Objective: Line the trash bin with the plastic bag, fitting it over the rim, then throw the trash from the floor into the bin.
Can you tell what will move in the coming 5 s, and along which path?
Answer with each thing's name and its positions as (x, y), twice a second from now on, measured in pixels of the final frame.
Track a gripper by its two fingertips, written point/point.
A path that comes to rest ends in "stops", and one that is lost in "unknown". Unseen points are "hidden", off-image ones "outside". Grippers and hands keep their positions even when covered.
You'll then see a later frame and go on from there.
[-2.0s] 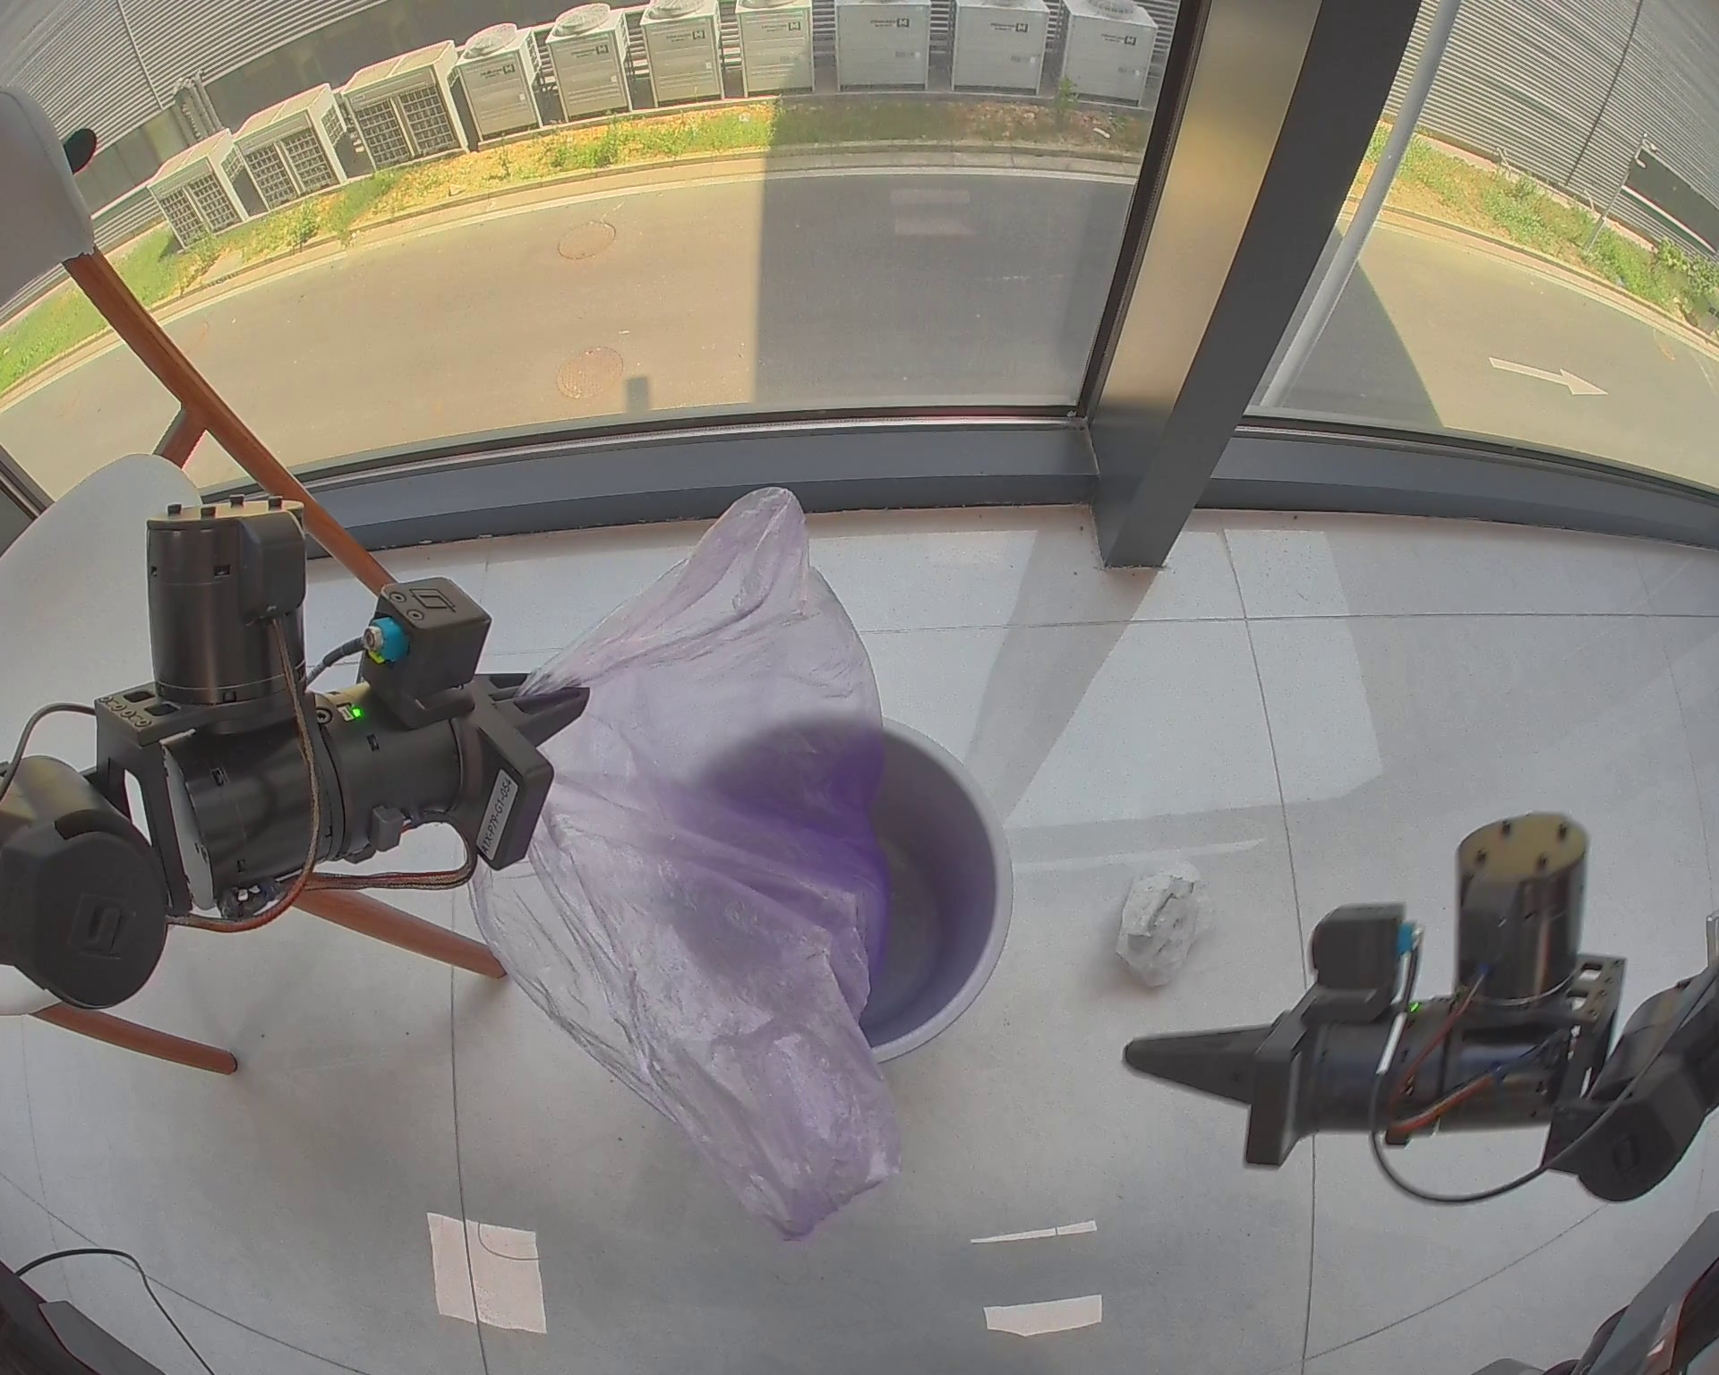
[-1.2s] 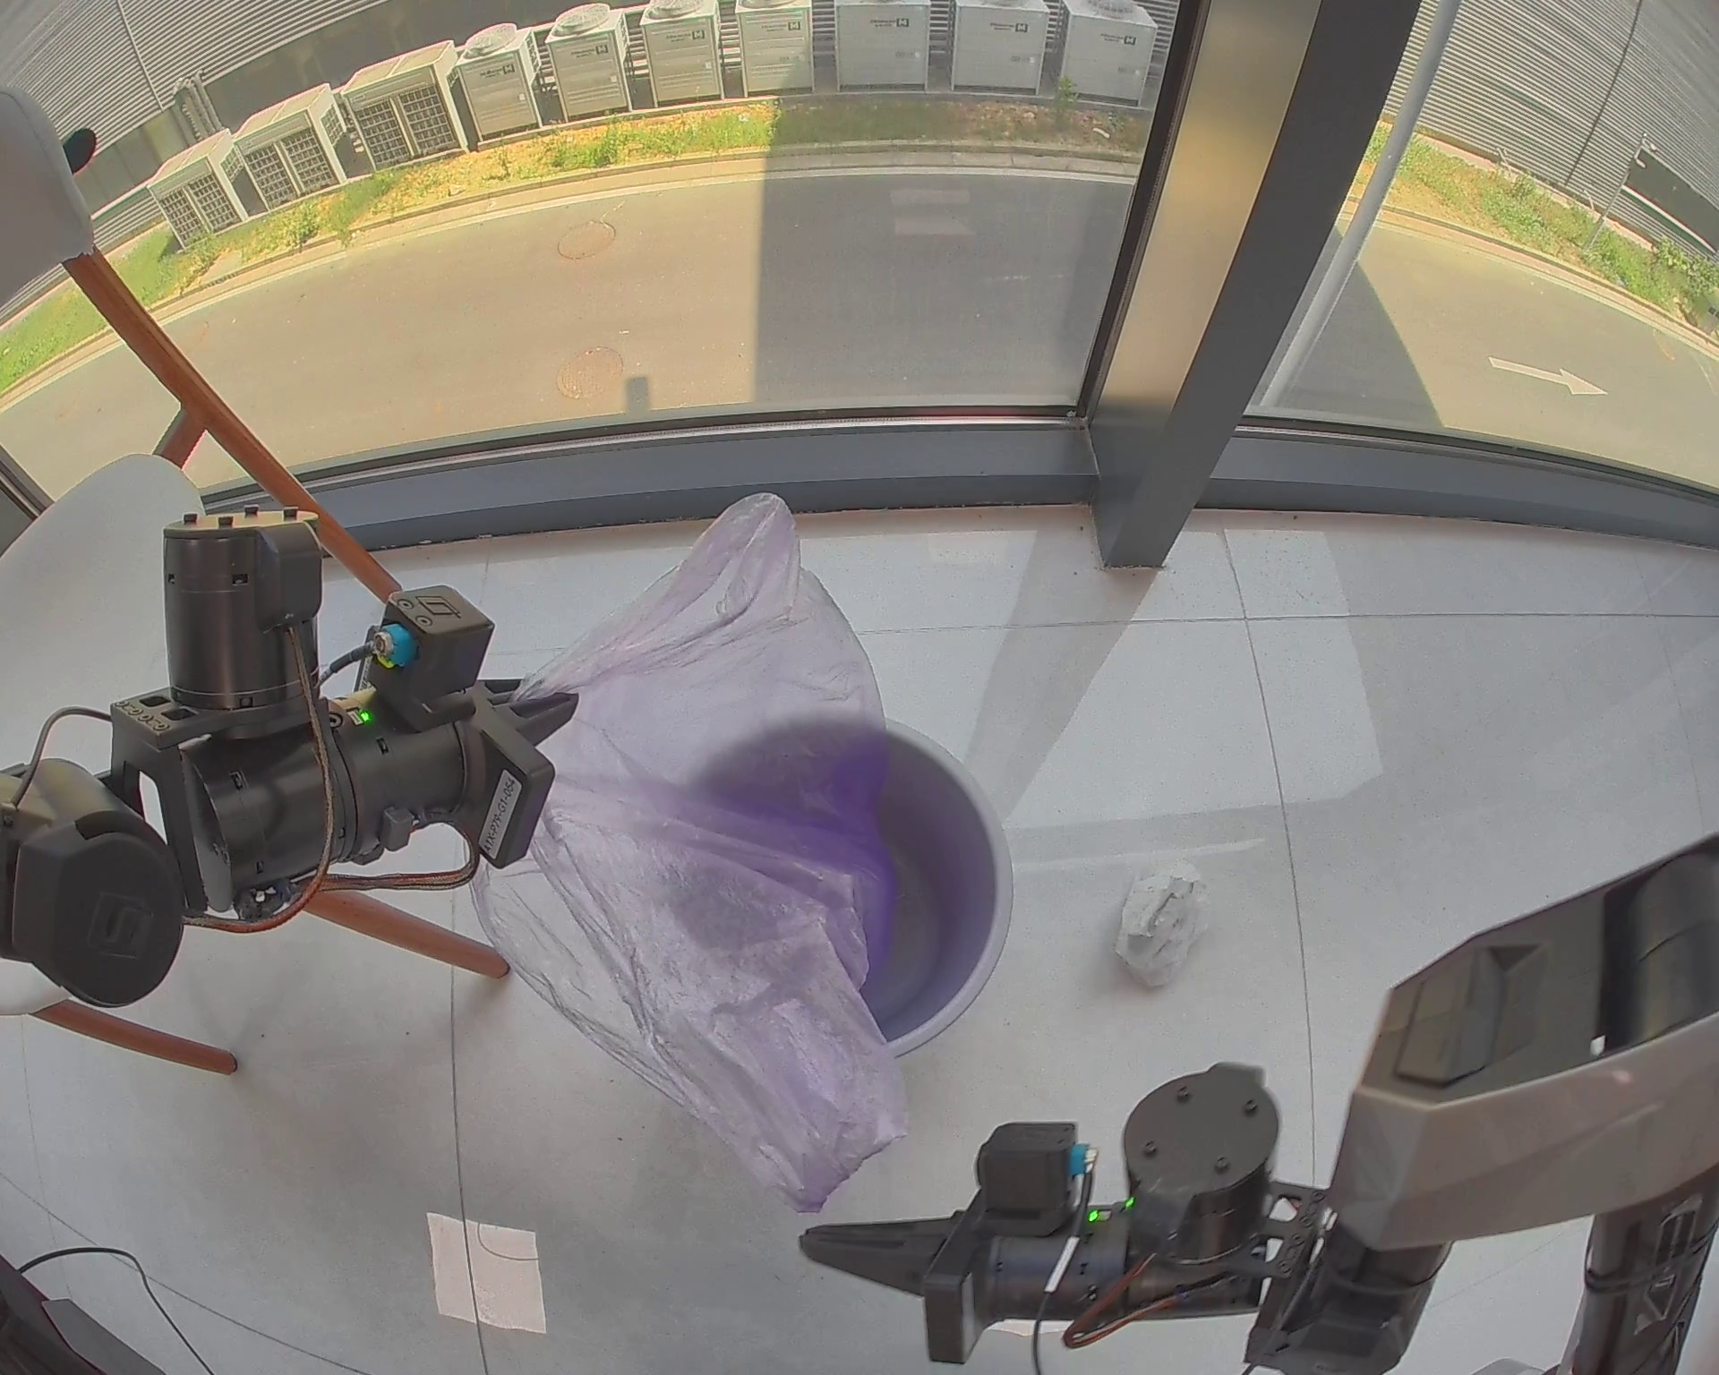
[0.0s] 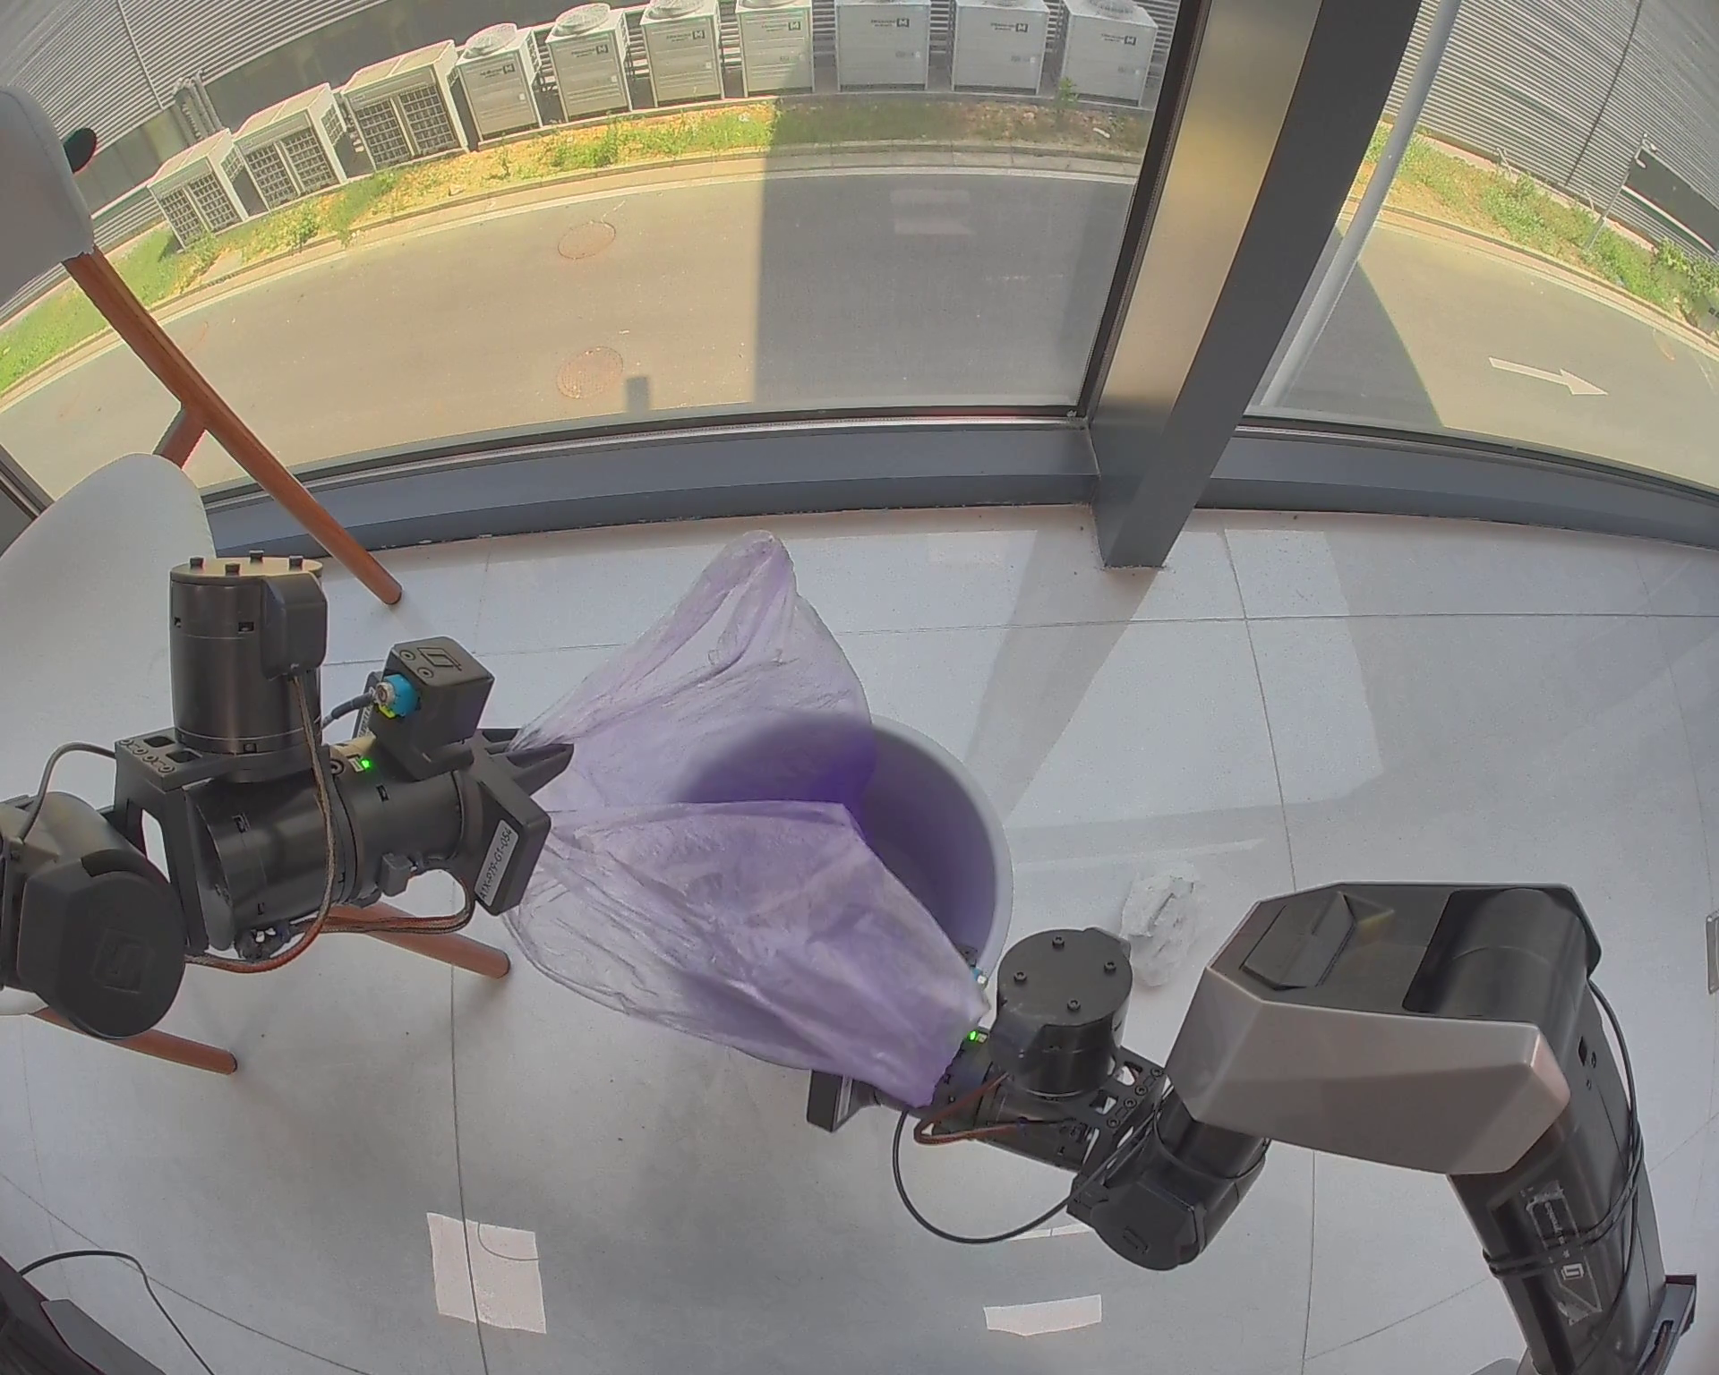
purple plastic bag: (744, 838) (763, 800) (755, 819) (753, 857) (771, 889) (807, 908) (825, 910) stops
robot's left gripper: (553, 745)/(560, 751) (552, 770)/(560, 776) (558, 772)/(566, 779) (583, 739)/(590, 745) (608, 780)/(615, 787) (664, 841)/(670, 849) (685, 833)/(692, 840) stops
robot's right gripper: (746, 991)/(750, 989) (787, 865)/(792, 863) (770, 916)/(775, 913) (803, 1113)/(807, 1108) (1027, 1185)/(1031, 1179) (1222, 845)/(1225, 844) (1161, 647)/(1210, 687) (933, 660)/(1059, 724) (825, 666)/(966, 723) (849, 731)/(981, 775) (825, 725)/(953, 767)

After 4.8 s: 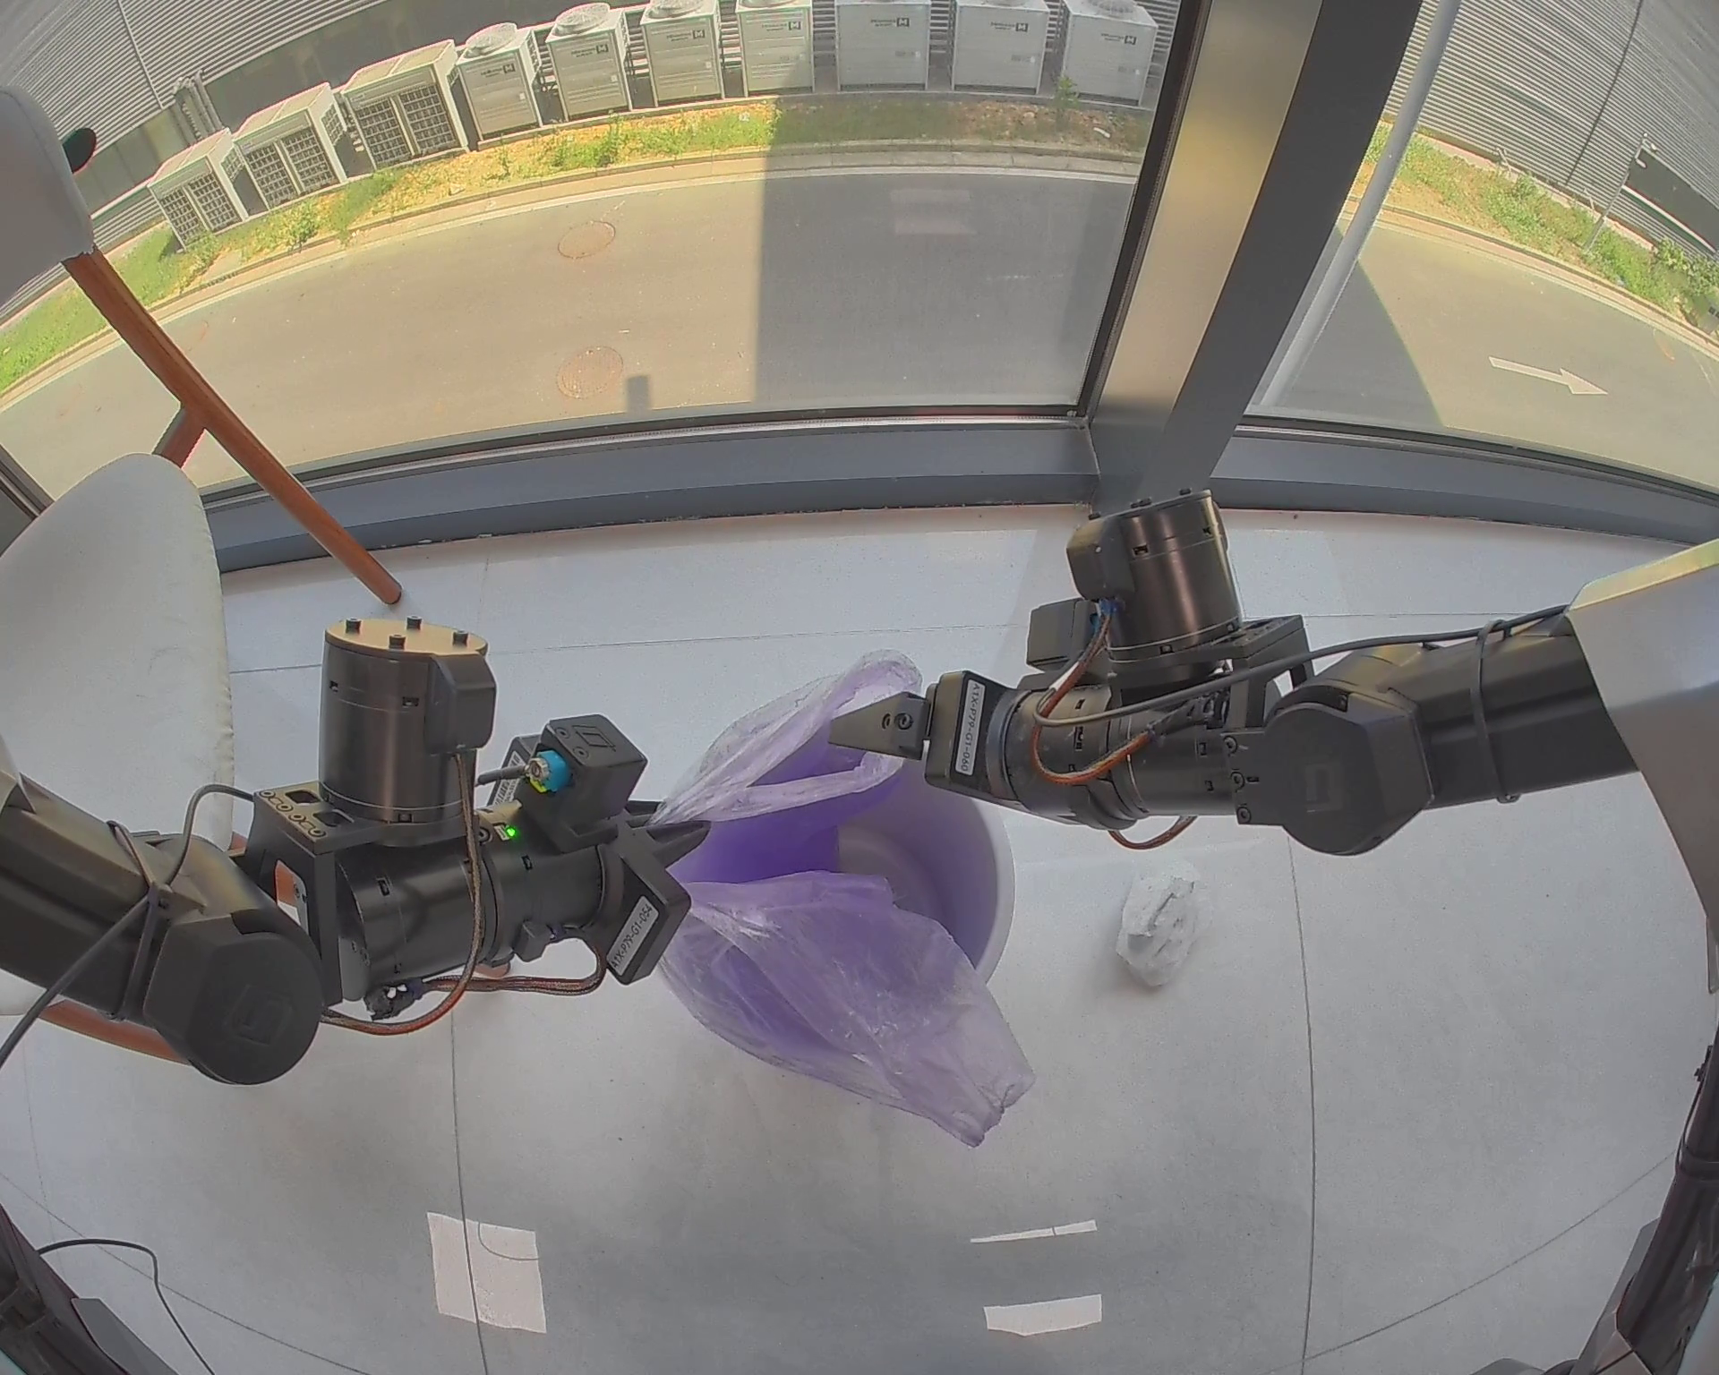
purple plastic bag: (827, 908) (831, 912) (838, 902) (846, 889) (849, 884) (849, 884) (847, 884) (846, 881) (846, 879) (840, 879) (832, 881)
robot's left gripper: (689, 818)/(696, 825) (688, 821)/(696, 828) (709, 827)/(723, 841) (675, 737)/(815, 844) (605, 783)/(753, 889) (599, 919)/(748, 1045) (665, 950)/(808, 1065) (695, 923)/(835, 1023) (751, 918)/(848, 970) (771, 957)/(779, 961) (629, 953)/(636, 956)
robot's right gripper: (838, 734)/(967, 776) (854, 749)/(915, 768) (895, 732)/(901, 734) (947, 690)/(953, 692) (958, 681)/(964, 683) (962, 682)/(968, 685) (962, 685)/(968, 687) (961, 674)/(967, 677) (965, 671)/(972, 673) (996, 663)/(1002, 666) (1081, 664)/(1086, 665)

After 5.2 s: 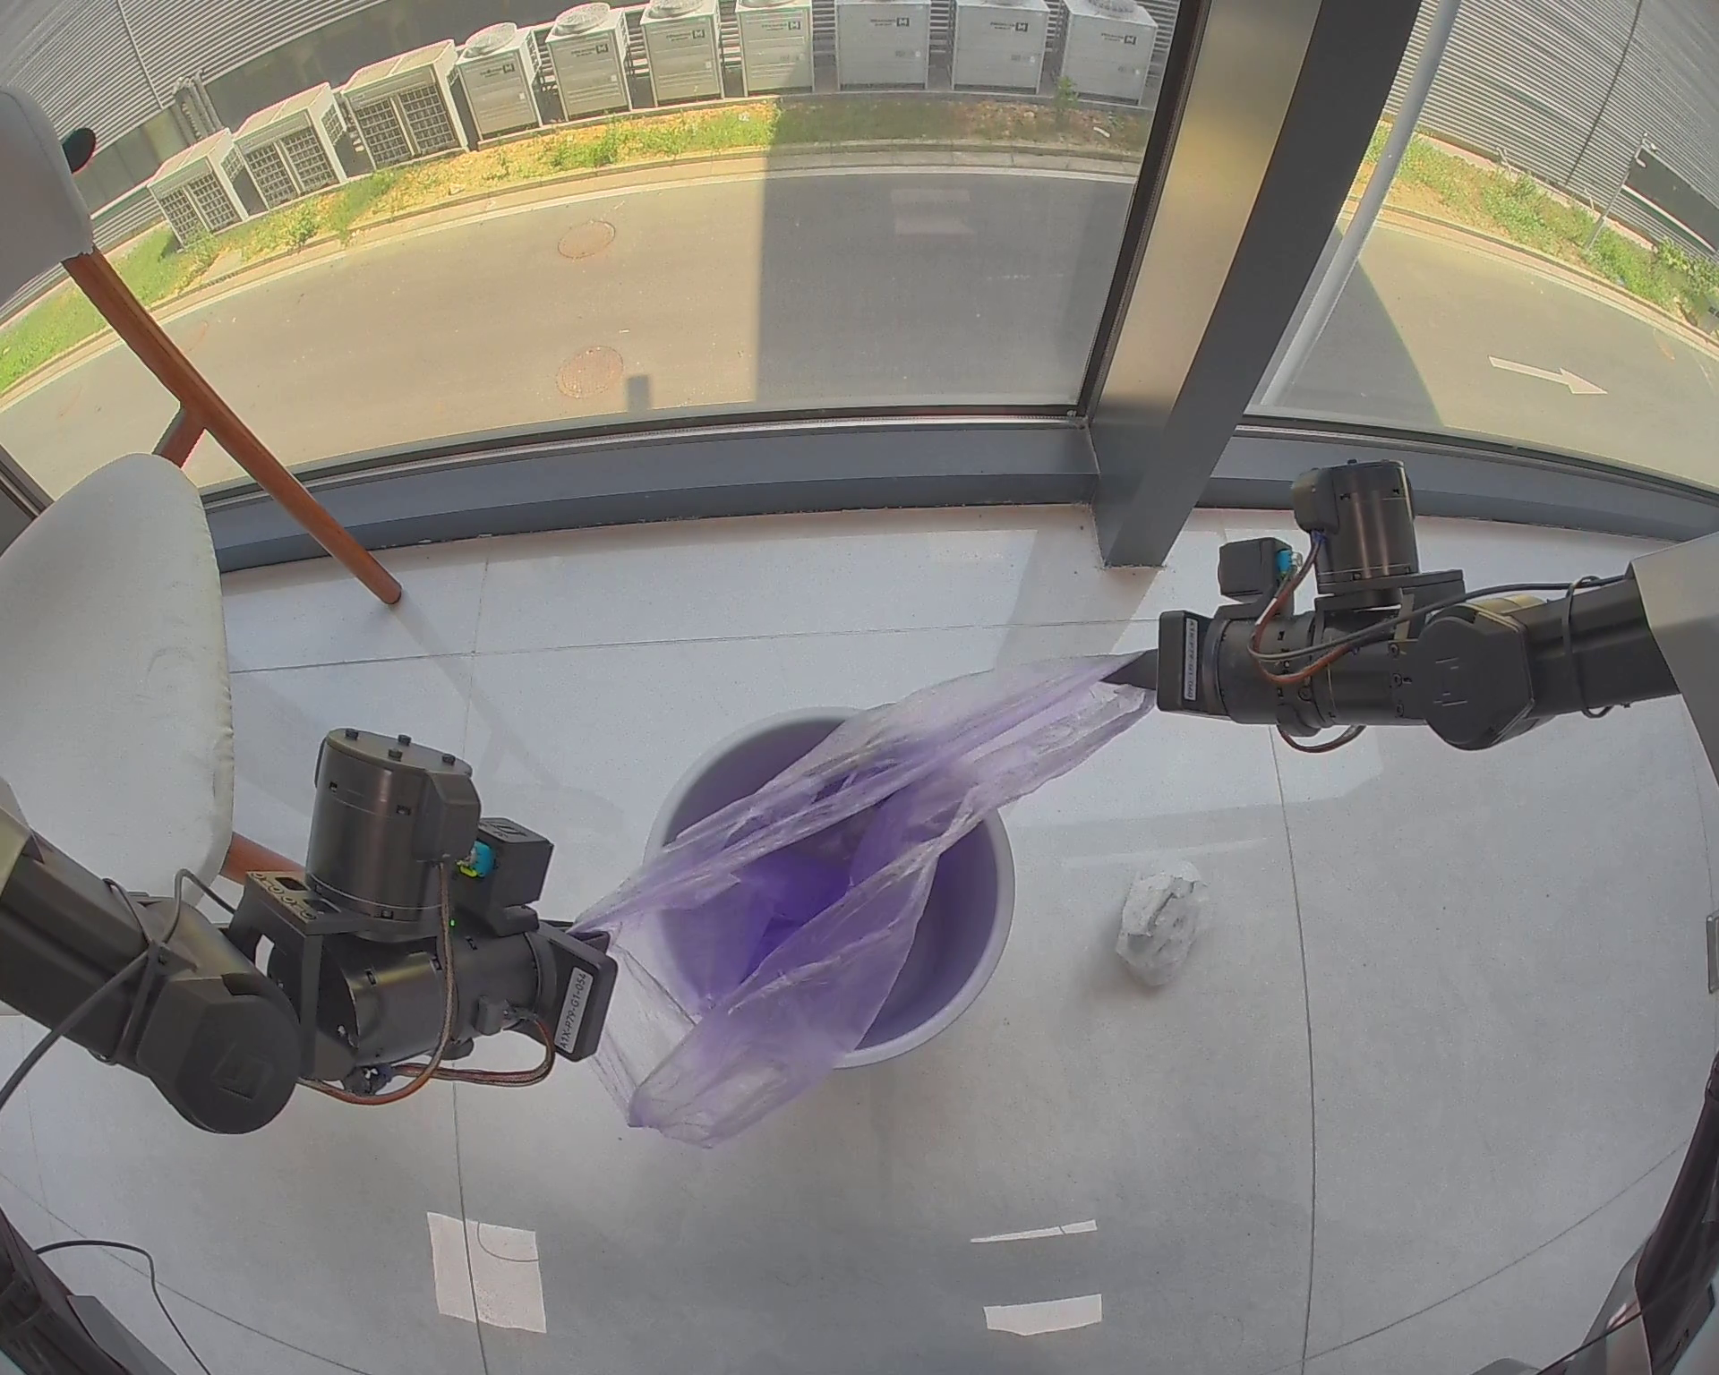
purple plastic bag: (827, 875) (822, 881) (822, 884) (822, 892) (822, 892) (822, 894) (827, 900) (833, 900) (853, 936) (849, 989) (835, 992)
robot's left gripper: (589, 937)/(597, 940) (601, 932)/(608, 936) (610, 934)/(617, 937) (612, 933)/(620, 936) (613, 931)/(620, 935) (616, 935)/(623, 938) (618, 933)/(625, 937) (567, 921)/(574, 924) (536, 991)/(542, 995) (531, 1072)/(537, 1077) (530, 1066)/(536, 1070)
robot's right gripper: (1103, 675)/(1108, 676) (1085, 709)/(1090, 708) (1069, 686)/(1124, 744) (1024, 858)/(1101, 940) (916, 801)/(1014, 885) (820, 766)/(931, 841) (879, 826)/(891, 832) (987, 896)/(993, 898) (1062, 1027)/(1068, 1027) (1063, 1112)/(1068, 1110) (1057, 1103)/(1062, 1102)

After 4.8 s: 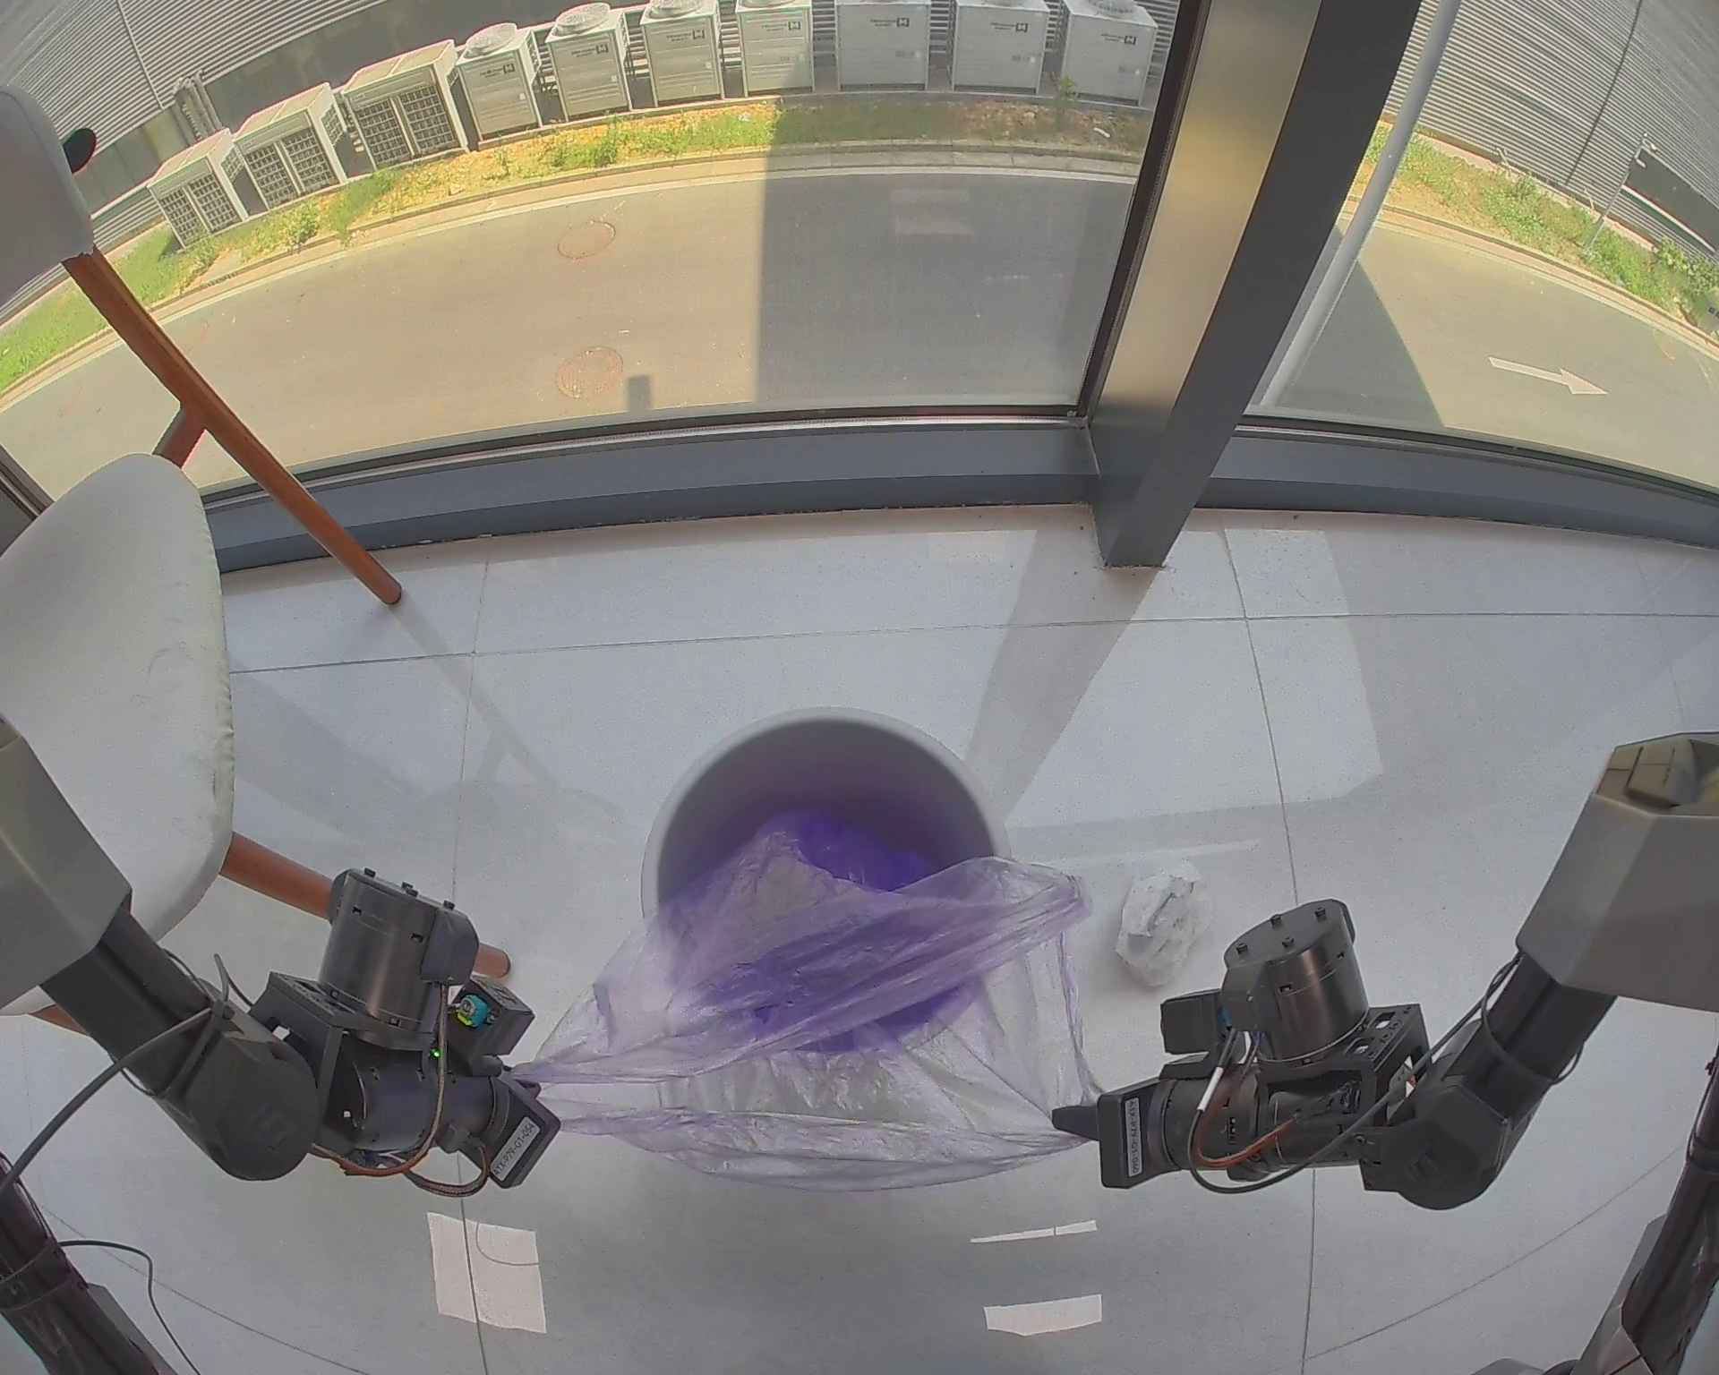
purple plastic bag: (833, 1007) (838, 970) (842, 934) (845, 930) (847, 935) (849, 937) (849, 937) (847, 933) (837, 915) (826, 892) (819, 873)
robot's left gripper: (521, 1083)/(526, 1088) (535, 1037)/(540, 1041) (556, 921)/(562, 925) (565, 885)/(574, 890) (490, 840)/(619, 894) (483, 883)/(629, 971) (658, 860)/(793, 996) (763, 847)/(869, 978) (836, 822)/(847, 837) (785, 683)/(790, 688) (739, 613)/(744, 617)
robot's right gripper: (1059, 1120)/(1064, 1119) (1069, 1046)/(1074, 1046) (1066, 959)/(1074, 959) (1029, 974)/(1135, 969) (1118, 944)/(1220, 944) (1143, 912)/(1243, 920) (1148, 913)/(1248, 922) (1145, 912)/(1246, 920) (1148, 906)/(1251, 915) (1154, 915)/(1256, 923) (1157, 929)/(1259, 935)

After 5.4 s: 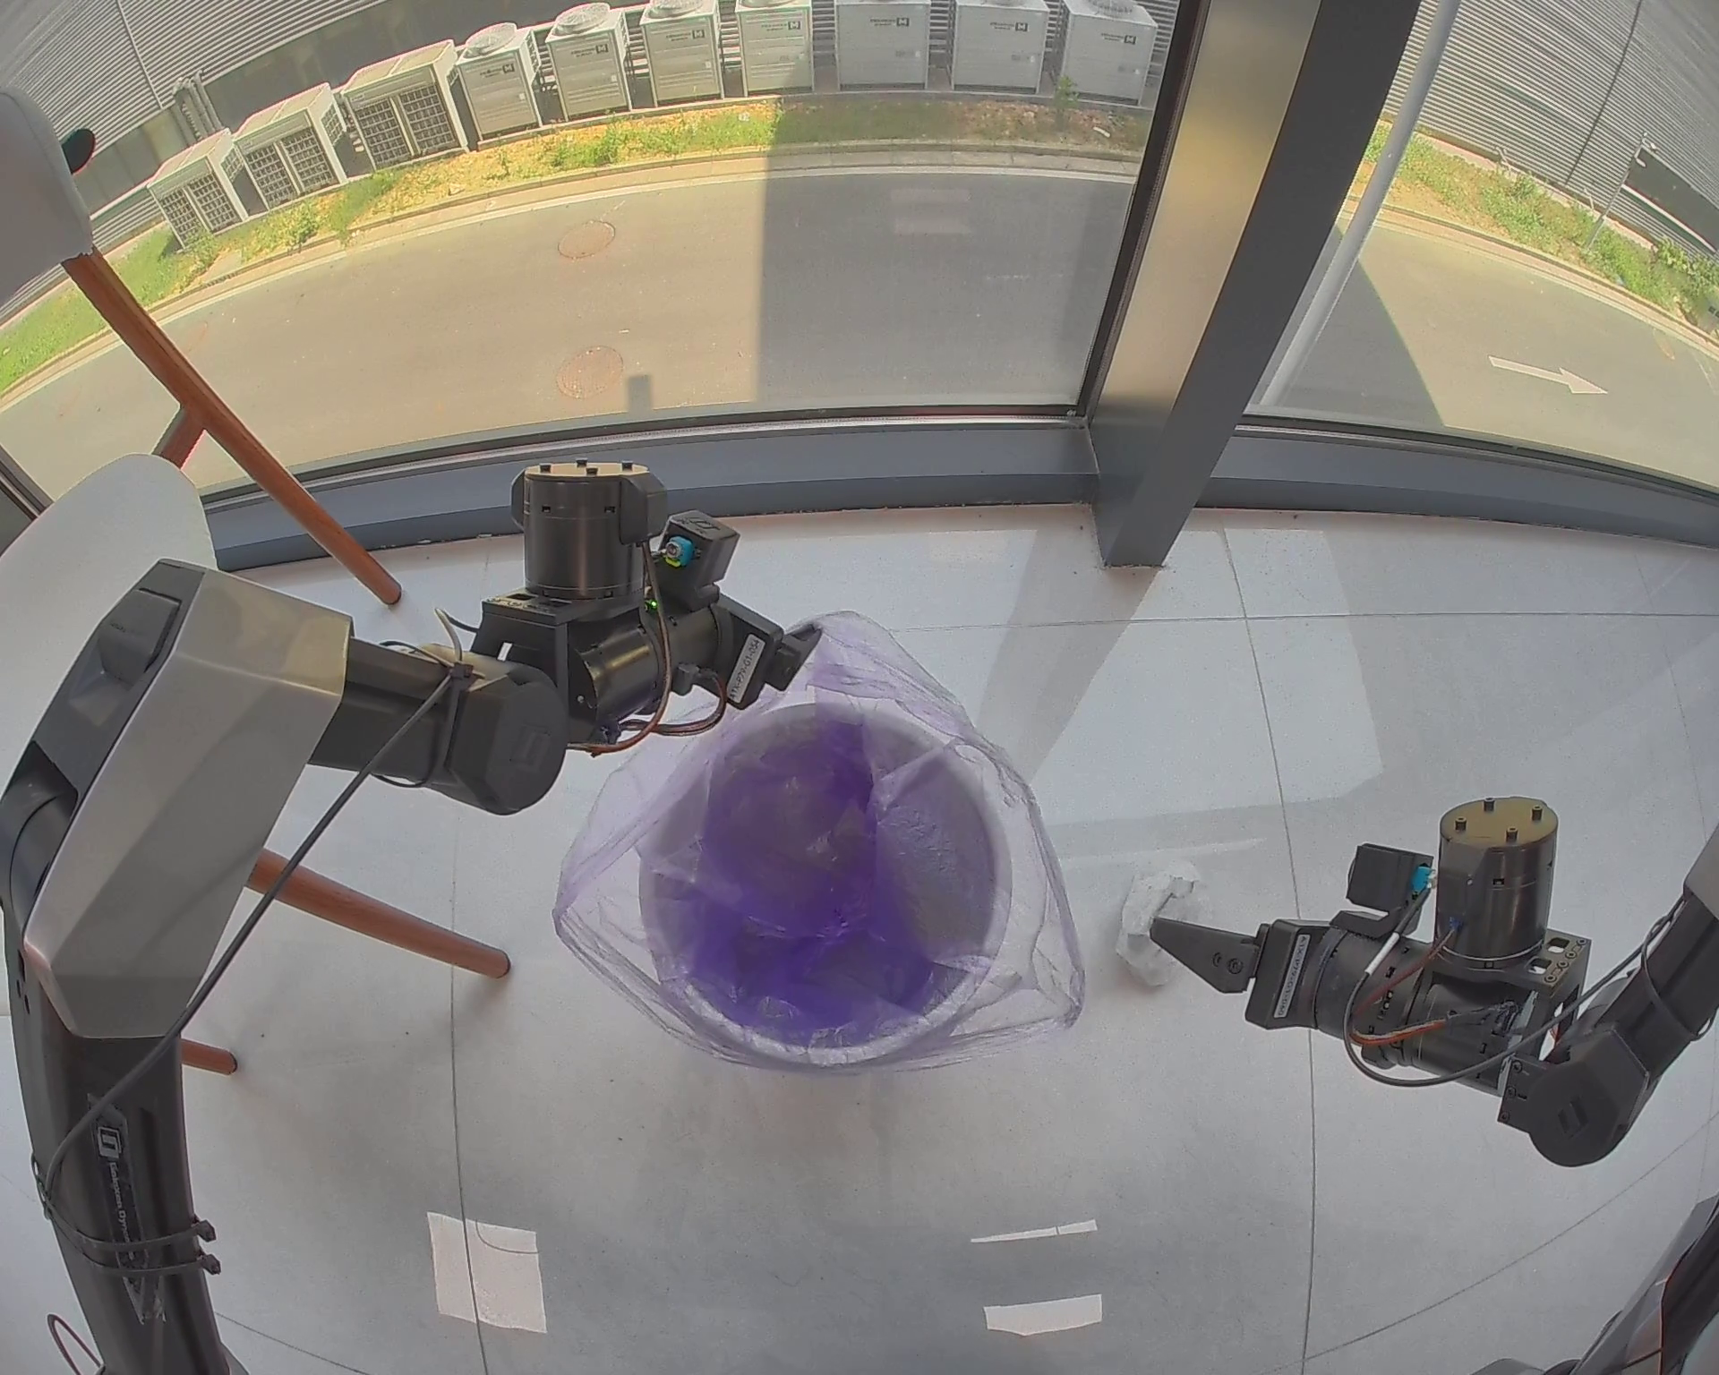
robot's left gripper: (683, 566)/(801, 628) (632, 594)/(763, 654) (571, 763)/(699, 851) (566, 744)/(695, 832) (629, 788)/(664, 811) (572, 736)/(578, 738) (588, 784)/(594, 786) (598, 746)/(604, 747) stops
robot's right gripper: (1159, 930)/(1260, 937) (1158, 932)/(1260, 938) (1153, 943)/(1255, 948) (1146, 972)/(1250, 971) (1146, 974)/(1250, 973) (1143, 977)/(1248, 976) (1094, 935)/(1195, 935) (1021, 899)/(1119, 819) (979, 825)/(1061, 757) (1016, 739)/(1021, 735) (1028, 739)/(1033, 736)

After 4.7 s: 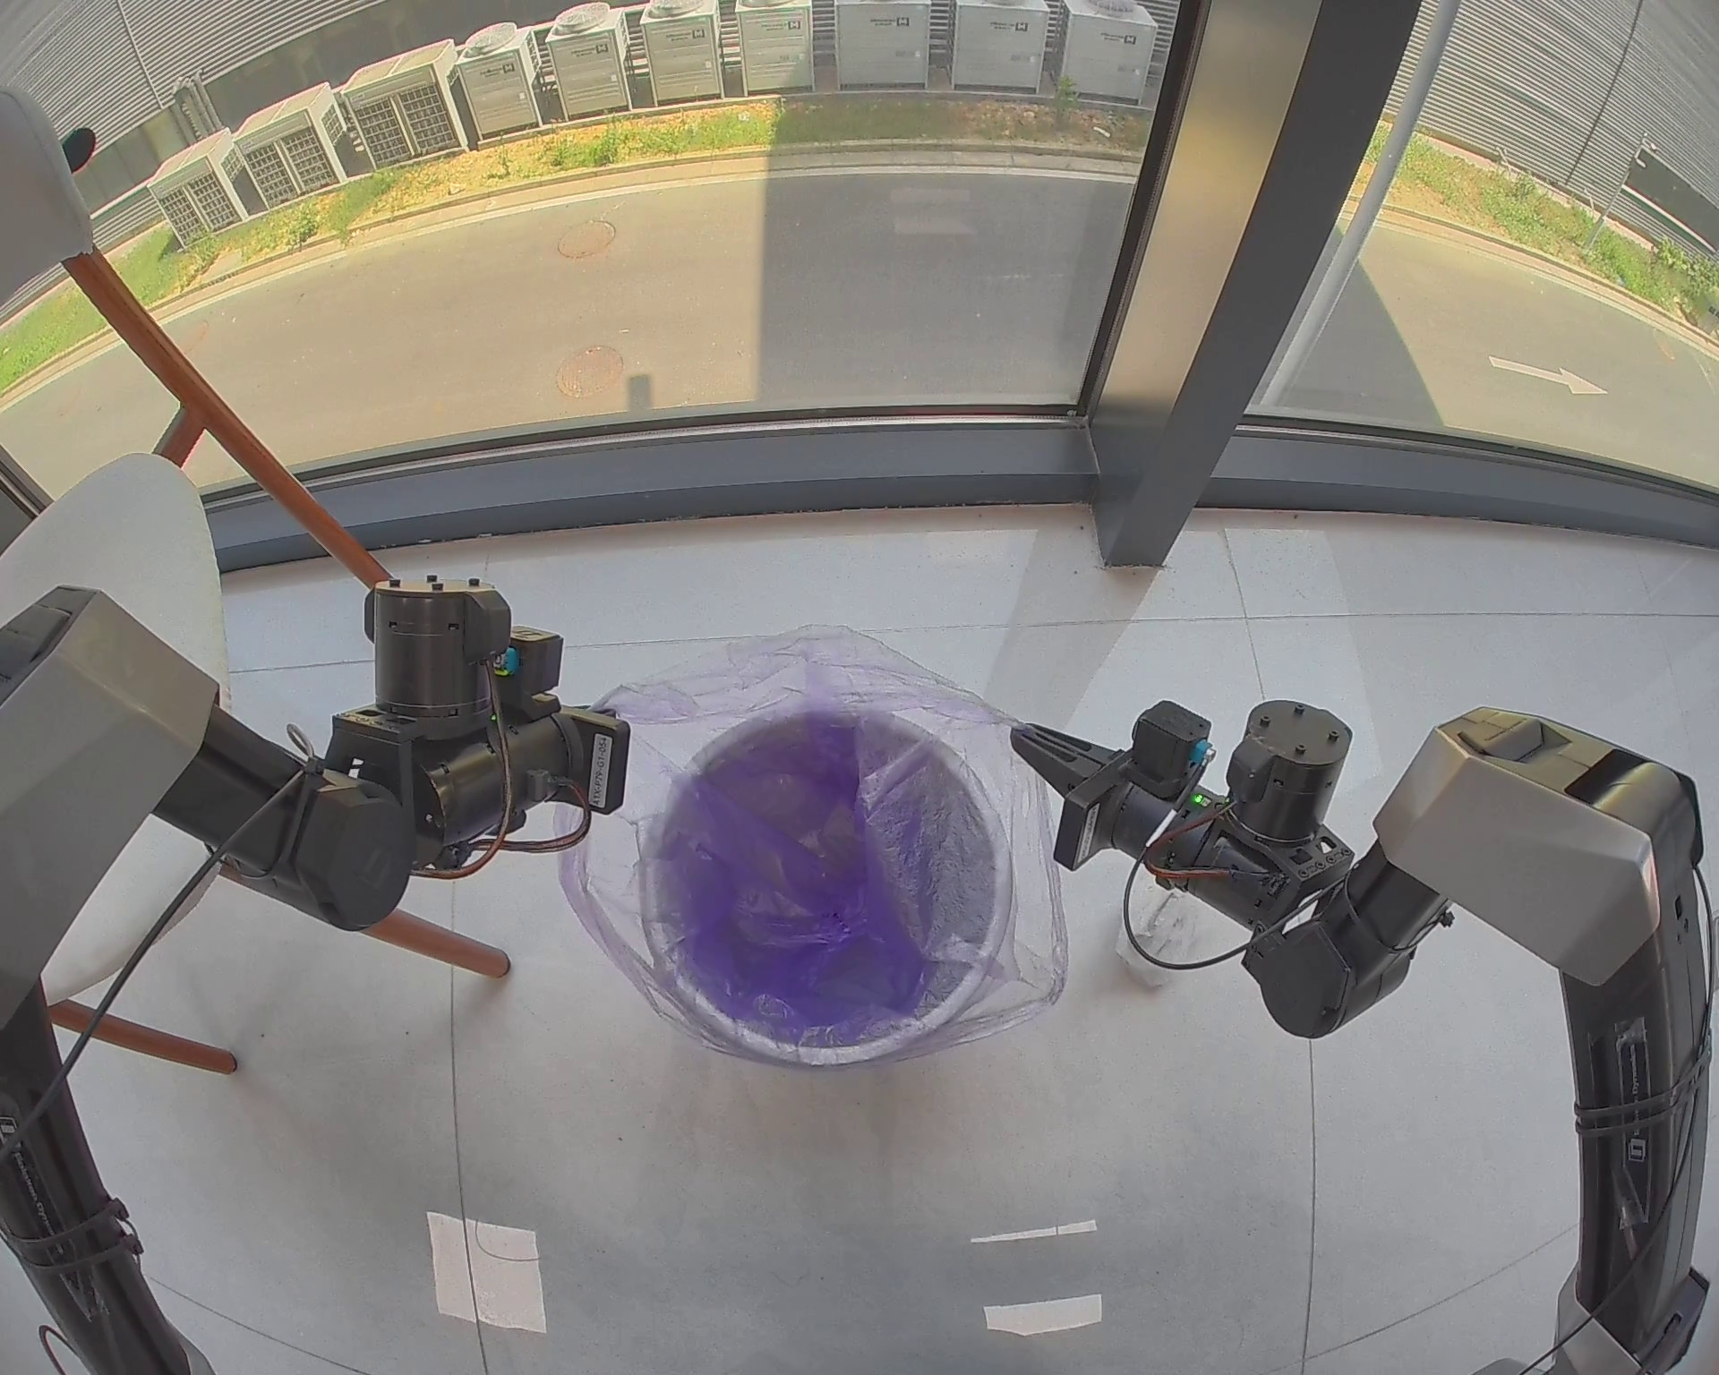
purple plastic bag: (817, 851) (817, 857) (817, 850) (817, 845) (818, 867) (820, 887) (813, 880) (812, 878) (820, 886) stops
robot's left gripper: (597, 715)/(603, 717) (602, 745)/(608, 747) (605, 743)/(611, 744) (616, 714)/(622, 714) (605, 746)/(611, 746) (609, 804)/(614, 804) (610, 803)/(616, 803) (604, 806)/(609, 805) (625, 830)/(630, 829) (627, 814)/(632, 810) (621, 829)/(625, 825)
robot's right gripper: (1019, 734)/(1024, 731) (1029, 748)/(1033, 745) (1016, 741)/(1020, 739) (1012, 691)/(1017, 690) (1017, 717)/(1022, 716) (1026, 778)/(1030, 777) (1022, 809)/(1026, 808) (1028, 793)/(1032, 792) (1036, 819)/(1040, 818) (1040, 820)/(1045, 819) (1047, 807)/(1051, 806)

